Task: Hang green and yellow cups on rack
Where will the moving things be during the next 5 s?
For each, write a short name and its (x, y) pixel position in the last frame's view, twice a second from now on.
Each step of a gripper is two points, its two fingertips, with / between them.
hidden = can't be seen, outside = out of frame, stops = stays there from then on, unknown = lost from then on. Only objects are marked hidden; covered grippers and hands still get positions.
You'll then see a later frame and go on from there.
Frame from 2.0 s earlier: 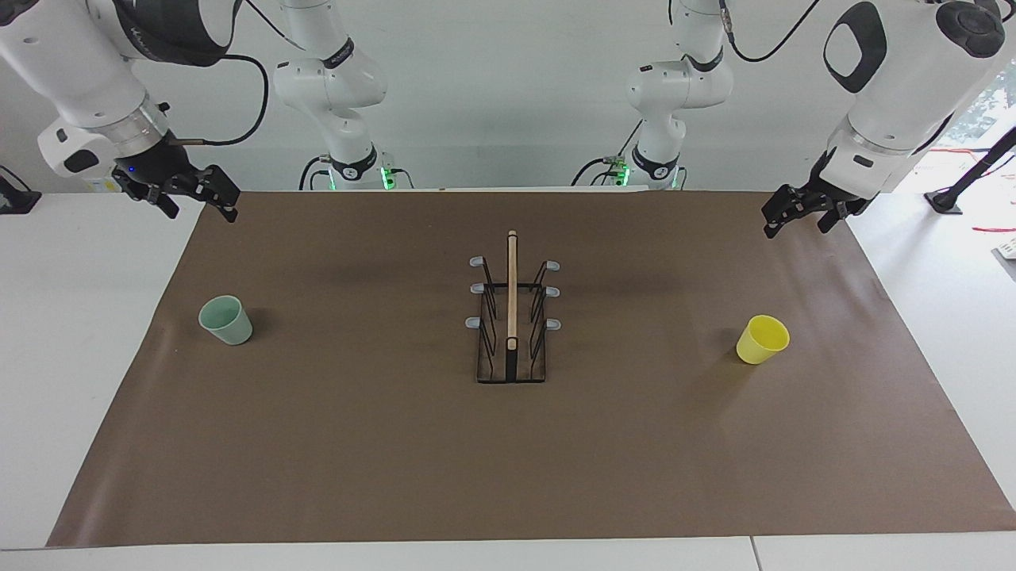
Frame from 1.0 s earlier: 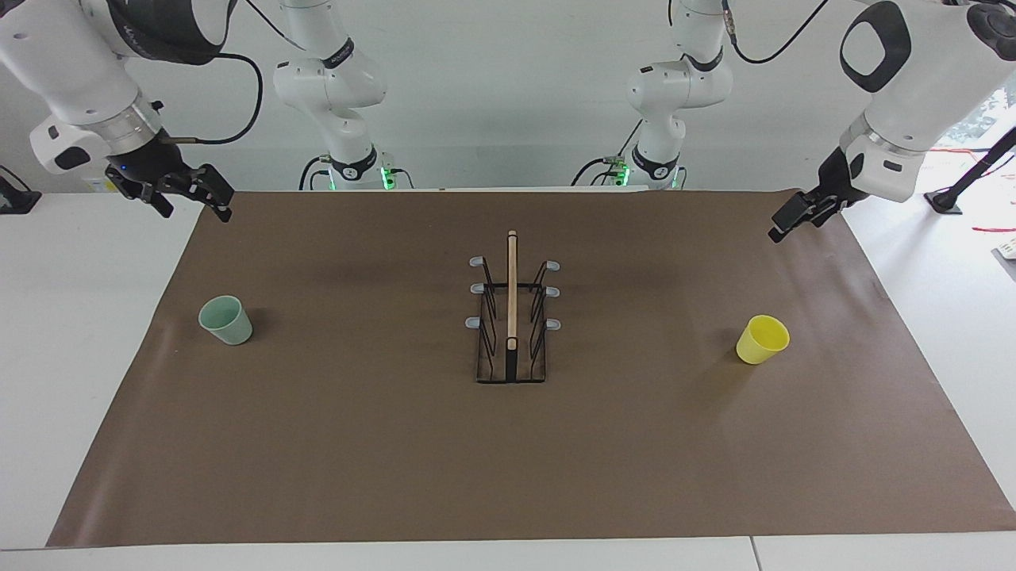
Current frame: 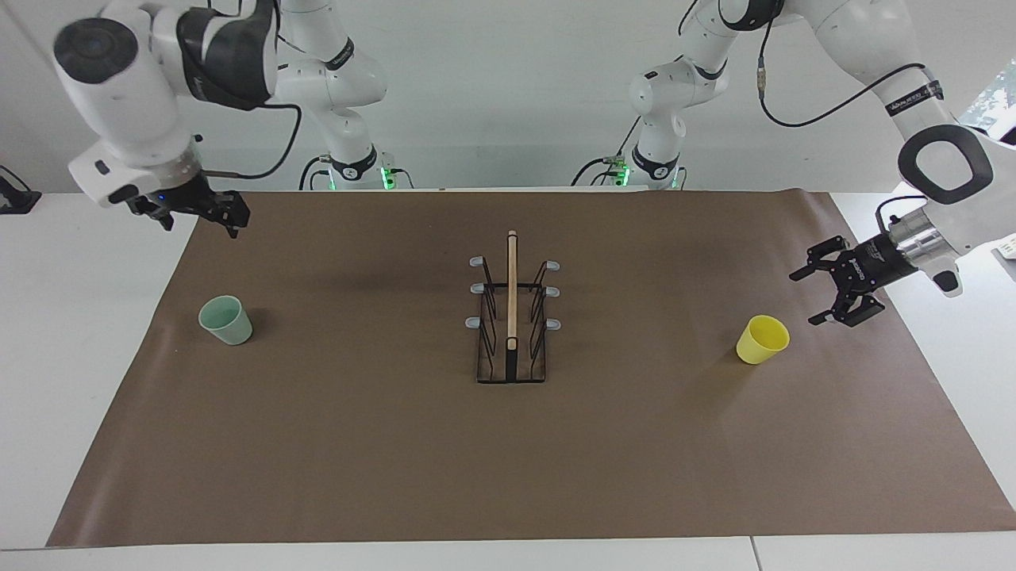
yellow cup: (762, 339) (762, 339) (762, 339) (762, 339) (758, 339) (765, 338) (759, 318) (702, 302) (632, 289) (604, 273) (576, 257)
robot's left gripper: (815, 322)/(795, 281) (819, 354)/(793, 315) (790, 361)/(761, 326) (777, 362)/(745, 329) (762, 370)/(730, 337) (763, 368)/(741, 346) (770, 352)/(748, 329) (719, 338)/(707, 314) (650, 322)/(651, 300) (605, 295)/(612, 275) (593, 284)/(602, 265)
robot's right gripper: (172, 227)/(233, 234) (205, 284)/(261, 283) (207, 323)/(243, 292) (252, 339)/(266, 299) (260, 342)/(267, 302) (243, 350)/(249, 311) (233, 351)/(240, 312) (222, 349)/(230, 311) (212, 345)/(221, 307) (204, 336)/(216, 312) (217, 321)/(243, 303)

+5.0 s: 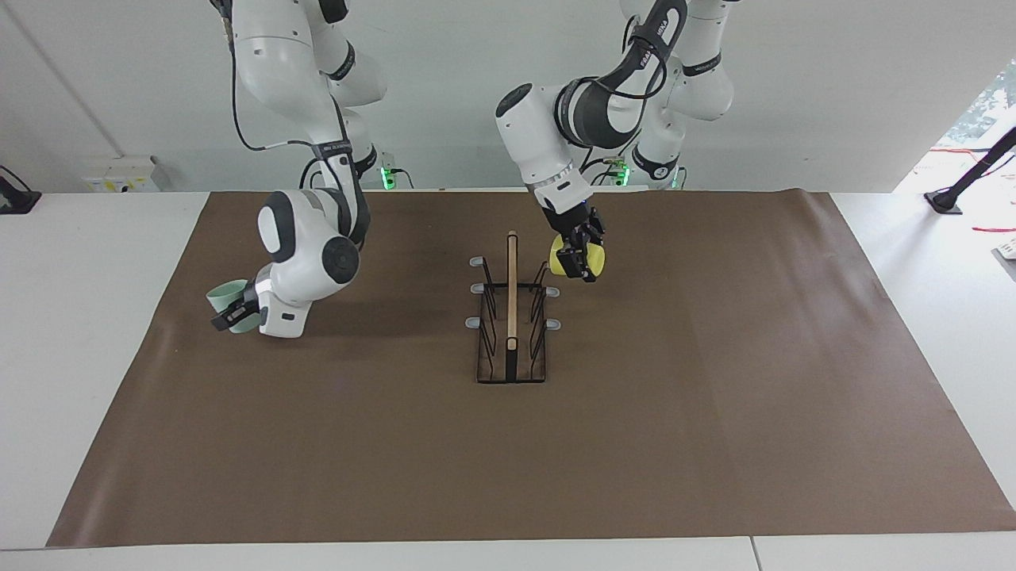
green cup: (233, 306) hidden (240, 276) (260, 252) (300, 228) (353, 212) (413, 212) (445, 223) (472, 241) (478, 254) (476, 261)
yellow cup: (576, 257) (557, 257) (548, 275) stops
robot's left gripper: (594, 284)/(602, 265) (572, 275)/(583, 257) (554, 267)/(569, 244) (572, 263)/(593, 235) (641, 278)/(676, 253) (702, 281)/(742, 265) (749, 260)/(795, 250) (778, 229)/(828, 224) stops
robot's right gripper: (217, 322)/(242, 303) (235, 290)/(268, 277) (216, 289)/(247, 271) (256, 264)/(280, 240) (307, 246)/(326, 215) (364, 235)/(374, 198) (428, 234)/(434, 198) (460, 245)/(468, 212) (487, 263)/(495, 231) (489, 275)/(498, 244) (486, 281)/(495, 251)

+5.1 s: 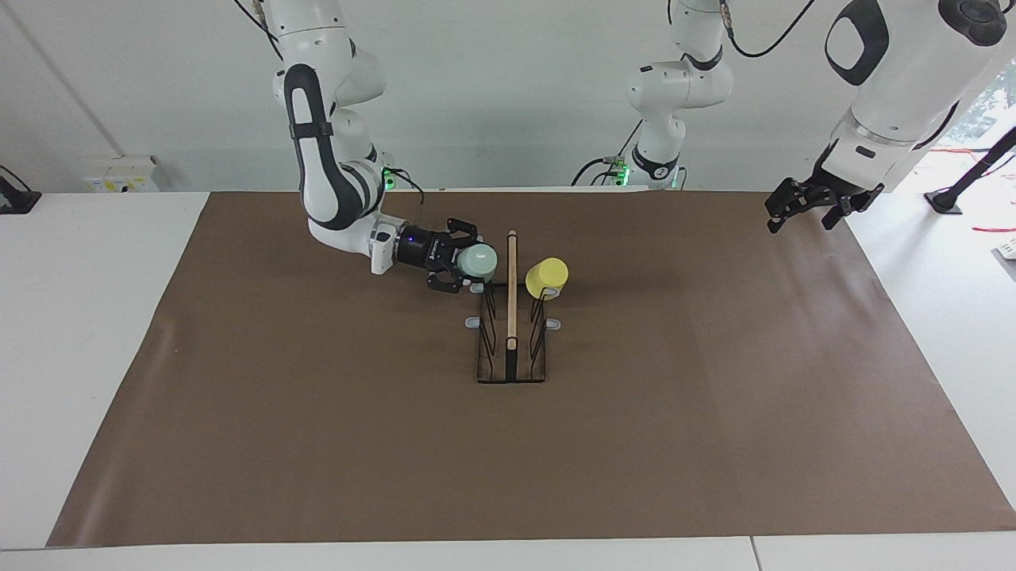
robot's right gripper: (486, 281)/(495, 252) (480, 288)/(491, 251) (432, 299)/(446, 260) (357, 310)/(371, 270) (296, 338)/(325, 301) (270, 325)/(311, 293) (239, 272)/(291, 255) (217, 205)/(272, 201) (212, 200)/(267, 203) (200, 204)/(255, 208) (195, 202)/(250, 206)

